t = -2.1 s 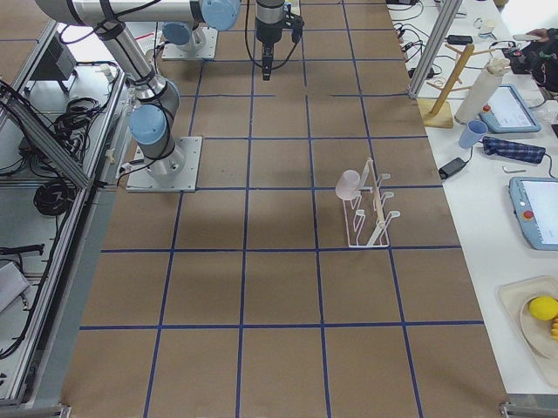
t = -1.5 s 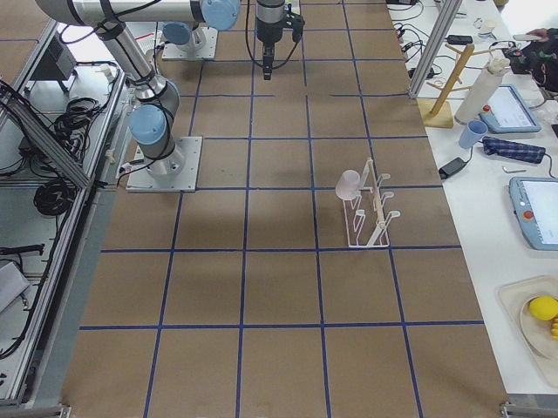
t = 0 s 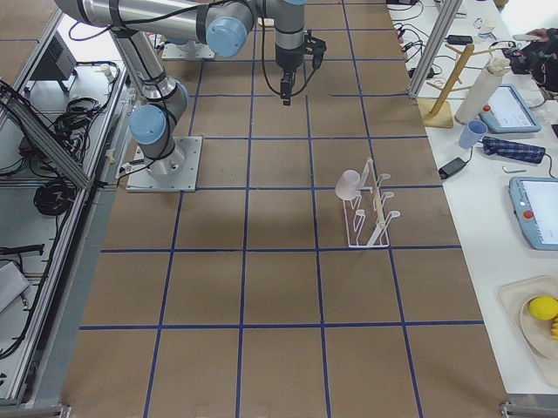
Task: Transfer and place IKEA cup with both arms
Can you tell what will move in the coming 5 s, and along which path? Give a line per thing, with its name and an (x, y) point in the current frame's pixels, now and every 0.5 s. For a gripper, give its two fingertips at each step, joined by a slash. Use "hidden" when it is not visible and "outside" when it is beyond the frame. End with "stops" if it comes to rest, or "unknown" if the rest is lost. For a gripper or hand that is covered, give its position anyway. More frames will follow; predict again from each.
robot's right gripper: (292, 86)/(287, 105) (310, 110)/(310, 130) (326, 134)/(333, 154) (336, 156)/(344, 176) (338, 163)/(346, 184) (342, 168)/(350, 188) (343, 168)/(351, 189) (348, 172)/(357, 192) stops

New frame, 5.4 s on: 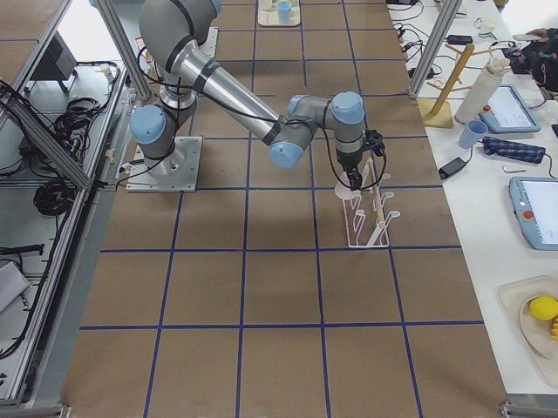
pale pink cup: (348, 185) (346, 184) (349, 178) (352, 171) (341, 138) (329, 104) (319, 64) (310, 25) hidden hidden hidden
robot's right gripper: (348, 176)/(354, 190) (347, 175)/(353, 190) (348, 170)/(355, 184) (351, 161)/(358, 175) (342, 138)/(349, 152) (330, 94)/(336, 108) (322, 48)/(326, 65) outside/(314, 18) outside outside outside

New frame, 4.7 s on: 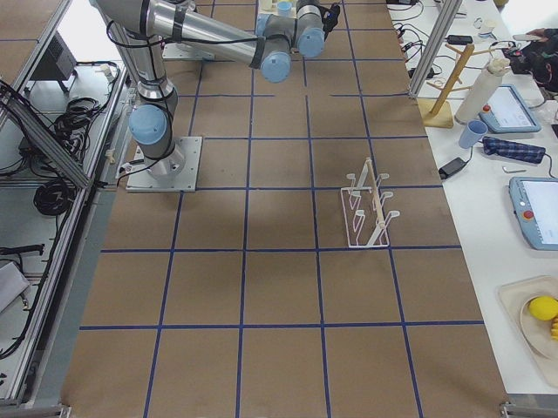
robot's right gripper: outside outside outside outside outside outside outside/(305, 1) outside/(314, 17) (323, 15)/(311, 41) (310, 38)/(300, 62) (293, 60)/(283, 79)

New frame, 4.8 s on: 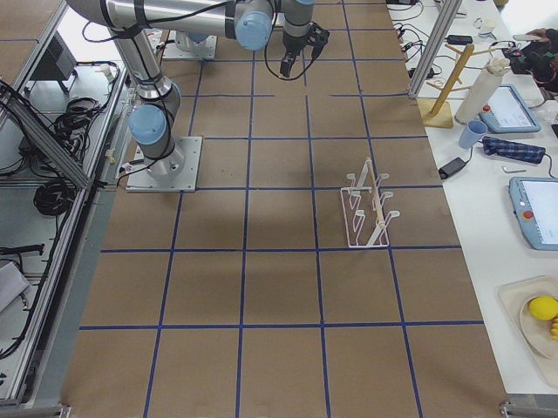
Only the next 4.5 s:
robot's left gripper: outside outside (267, 4)/(267, 5) (269, 8)/(269, 9) (271, 8)/(271, 11) outside/(276, 5) outside outside outside outside
robot's right gripper: (297, 56)/(287, 76) (287, 61)/(278, 78) stops

